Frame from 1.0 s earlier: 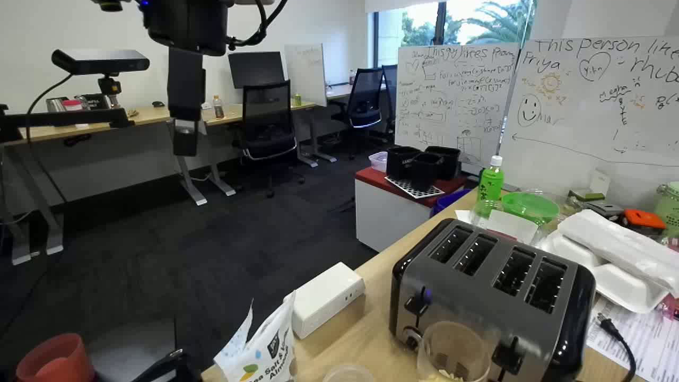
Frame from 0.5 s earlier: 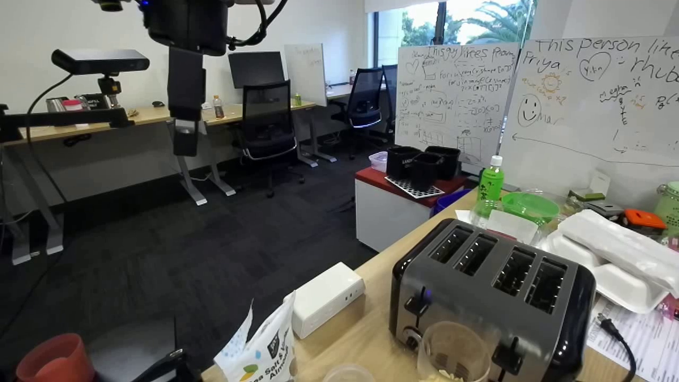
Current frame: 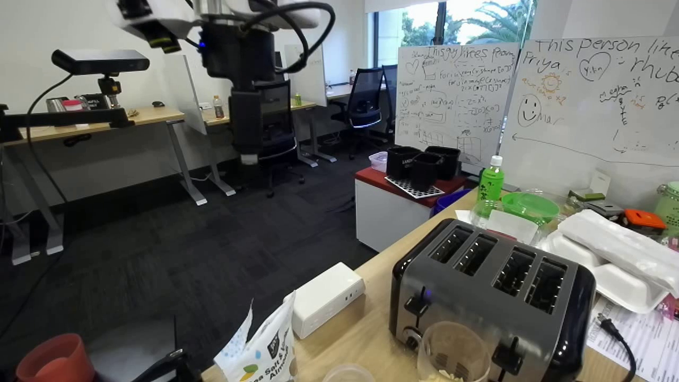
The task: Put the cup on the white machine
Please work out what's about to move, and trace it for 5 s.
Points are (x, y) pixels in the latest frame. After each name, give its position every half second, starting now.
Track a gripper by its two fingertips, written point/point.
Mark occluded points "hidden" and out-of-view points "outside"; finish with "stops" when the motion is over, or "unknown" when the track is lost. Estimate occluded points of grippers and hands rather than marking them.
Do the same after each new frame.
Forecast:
small clear plastic cup: (348, 380) (348, 380) (348, 380) (348, 380) (348, 380) (348, 380) (348, 380) (349, 378) (350, 375) (351, 359) (349, 289)
gripper: (251, 183)/(248, 164) (298, 254)/(290, 223) (302, 259)/(294, 228) (320, 288)/(309, 254) (355, 353)/(341, 313) (354, 381)/(347, 340) outside/(347, 348) (351, 376)/(352, 358) (353, 367)/(353, 364) (350, 350)/(350, 347) (349, 283)/(349, 281)

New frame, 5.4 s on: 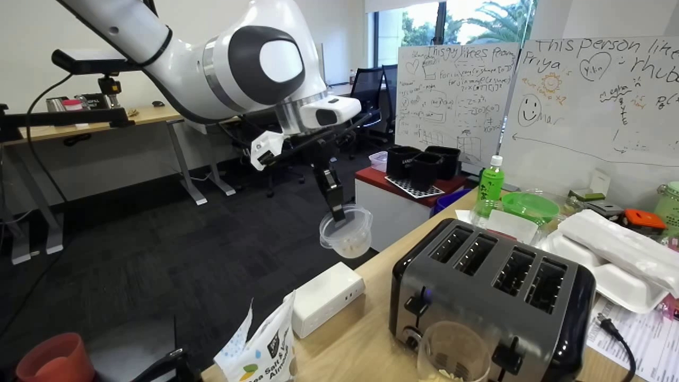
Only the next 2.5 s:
small clear plastic cup: (347, 232) (325, 249) (310, 271) (301, 282) stops
gripper: (338, 218)/(338, 217) (316, 233)/(315, 232) (300, 259)/(299, 258) (291, 268)/(289, 267) (301, 265)/(290, 255) (315, 249)/(296, 228)

